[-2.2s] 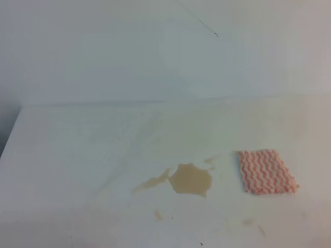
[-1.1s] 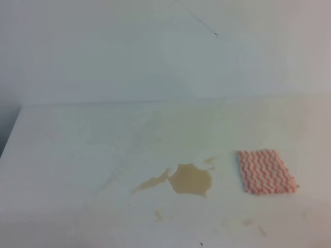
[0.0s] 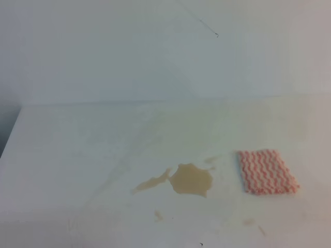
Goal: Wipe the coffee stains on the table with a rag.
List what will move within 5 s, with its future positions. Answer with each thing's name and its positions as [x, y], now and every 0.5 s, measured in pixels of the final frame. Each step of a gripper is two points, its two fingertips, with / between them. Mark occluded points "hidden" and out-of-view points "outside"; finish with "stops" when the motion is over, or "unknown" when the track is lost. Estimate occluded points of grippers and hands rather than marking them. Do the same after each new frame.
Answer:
pink and white zigzag rag: [266, 173] [266, 173] [266, 173] [266, 173] [266, 173] [266, 173] [266, 173] [260, 173] [252, 174] stops
black robot gripper: outside outside outside outside [294, 142]/[291, 132] [267, 165]/[261, 152] [251, 180]/[243, 165] [242, 177]/[234, 161] [231, 170]/[223, 155] [230, 174]/[219, 162] [232, 184]/[221, 171]

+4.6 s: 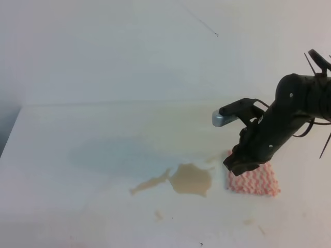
pink and white zigzag rag: [251, 175] [251, 175] [233, 179] [206, 183] [172, 184] [179, 179] [213, 171] [247, 163] [263, 161] [265, 162] [265, 162]
black robot gripper: [236, 175]/[224, 163] [231, 186]/[220, 173] [220, 186]/[210, 174] [195, 188]/[186, 177] [161, 188]/[152, 175] [168, 181]/[157, 167] [201, 171]/[189, 157] [234, 161]/[220, 148] [246, 152]/[236, 138] [250, 128]/[246, 113] [293, 114]/[290, 100]

